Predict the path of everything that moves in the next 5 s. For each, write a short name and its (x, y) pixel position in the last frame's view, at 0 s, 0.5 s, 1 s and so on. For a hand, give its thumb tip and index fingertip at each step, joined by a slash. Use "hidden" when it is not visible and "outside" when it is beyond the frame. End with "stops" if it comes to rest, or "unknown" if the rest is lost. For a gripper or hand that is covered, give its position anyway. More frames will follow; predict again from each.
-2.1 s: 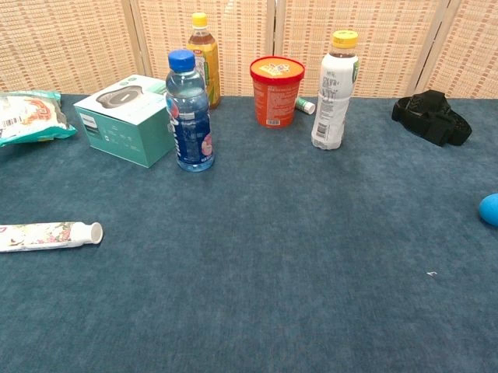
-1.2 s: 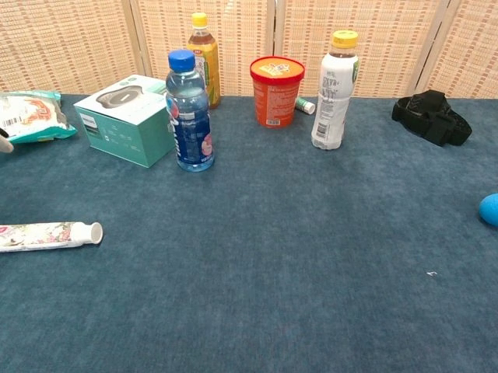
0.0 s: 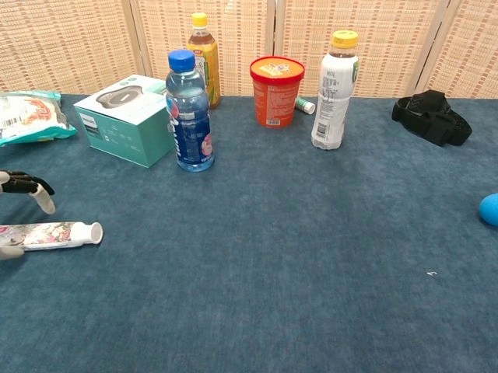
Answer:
white floral toothpaste tube: (48, 235) (48, 230) (48, 230) (51, 224) (49, 214) (56, 170) (80, 134) (118, 109) (141, 97) (148, 96) (150, 98)
left robot hand: (22, 252)/(51, 211) (27, 244)/(49, 209) (39, 246)/(60, 215) (45, 235)/(64, 214) (44, 223)/(60, 205) (53, 180)/(64, 159) (81, 144)/(89, 119) (116, 119)/(125, 93) (139, 107)/(147, 80) (147, 106)/(155, 80) (150, 108)/(158, 81)
right robot hand: outside outside outside outside outside outside outside (371, 87)/(310, 20) (308, 102)/(251, 43) (261, 114)/(209, 61) (248, 123)/(200, 75)

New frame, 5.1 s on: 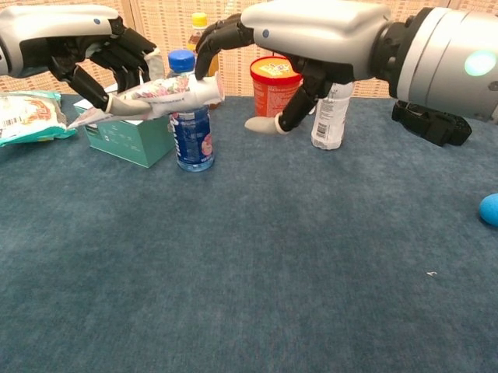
white floral toothpaste tube: (150, 99) (144, 98) (138, 96) (134, 92) (129, 88) (127, 84) (125, 82) (115, 103) (112, 142) (116, 175) (121, 204)
left robot hand: (150, 108)/(158, 82) (147, 105)/(155, 82) (144, 102)/(151, 79) (141, 97)/(149, 76) (139, 93)/(146, 73) (138, 89)/(145, 69) (137, 86)/(143, 66) (126, 107)/(133, 87) (120, 146)/(128, 128) (120, 179)/(130, 163) (110, 175)/(139, 152)
right robot hand: (247, 124)/(199, 78) (251, 128)/(208, 89) (255, 133)/(213, 95) (260, 140)/(218, 103) (263, 145)/(224, 110) (262, 149)/(225, 115) (261, 151)/(223, 117) (285, 118)/(247, 79) (340, 87)/(302, 44) (397, 75)/(358, 32) (419, 70)/(380, 27)

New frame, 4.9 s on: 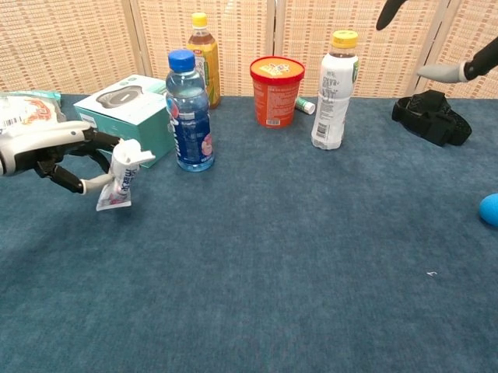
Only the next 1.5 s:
white floral toothpaste tube: (121, 174) (108, 268) (85, 274) (84, 274)
left robot hand: (114, 176)/(137, 160) (81, 154)/(120, 114) (48, 127)/(86, 84) outside
right robot hand: (418, 72)/(379, 29) (452, 67)/(416, 23) (496, 68)/(465, 23) outside

